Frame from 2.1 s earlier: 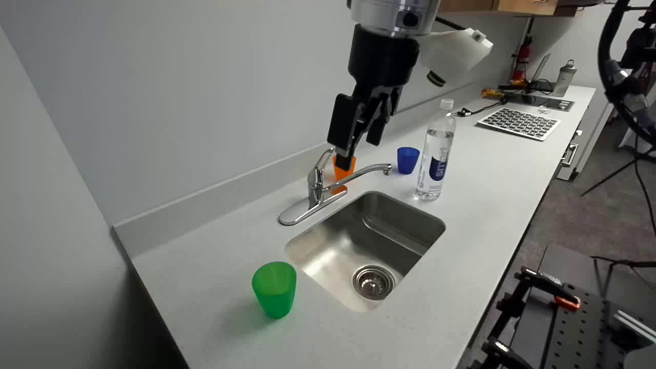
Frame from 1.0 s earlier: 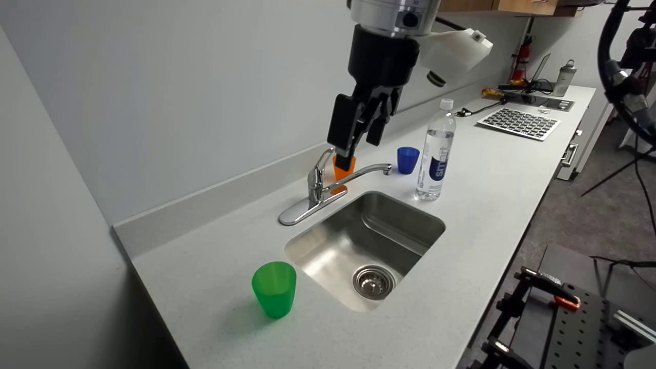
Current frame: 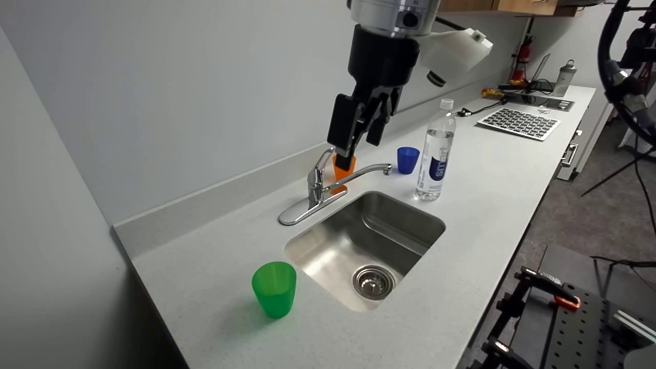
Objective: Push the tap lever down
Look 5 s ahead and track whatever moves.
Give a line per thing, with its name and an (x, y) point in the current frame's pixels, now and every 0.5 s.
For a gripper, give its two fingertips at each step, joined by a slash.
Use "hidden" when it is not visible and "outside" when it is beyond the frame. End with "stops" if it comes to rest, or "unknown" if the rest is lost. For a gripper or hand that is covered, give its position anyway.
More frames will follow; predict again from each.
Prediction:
gripper: (371, 142)/(343, 165) (369, 144)/(342, 167) (355, 140)/(326, 161) (343, 120)/(313, 135) (329, 127)/(297, 142) (322, 130)/(290, 144) (322, 130)/(291, 144) (332, 127)/(301, 138) (326, 129)/(297, 138) (321, 134)/(293, 144) (320, 135)/(291, 144)

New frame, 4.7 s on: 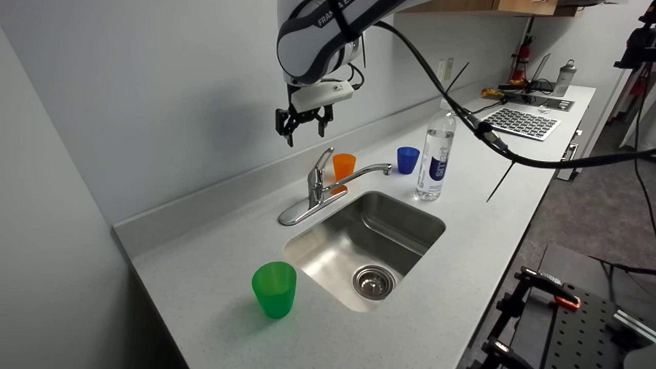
chrome tap lever: (322, 162) (322, 162) (322, 162) (322, 162) (322, 162) (322, 162) (322, 162) (322, 162) (322, 162) (323, 168) (325, 176)
gripper: (320, 135)/(292, 144) (320, 135)/(291, 144) (321, 135)/(292, 144) (322, 137)/(293, 146) (335, 136)/(307, 145) (332, 143)/(310, 150) (324, 146)/(317, 148) (320, 149)/(319, 149) (323, 157)/(323, 158) (329, 162)/(329, 163) (340, 168)/(339, 168)

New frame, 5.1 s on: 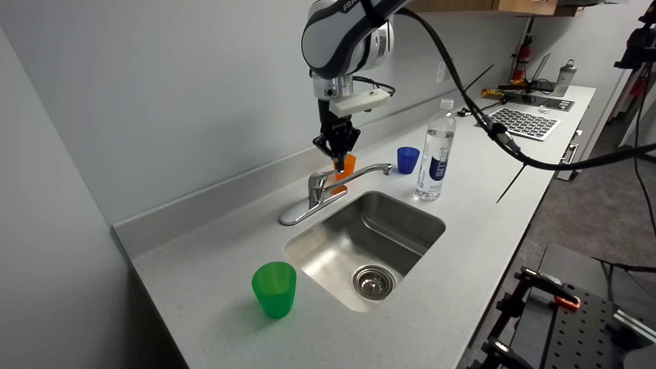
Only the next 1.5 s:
gripper: (341, 168)/(340, 168) (346, 171)/(346, 171) (335, 151)/(335, 151) unknown

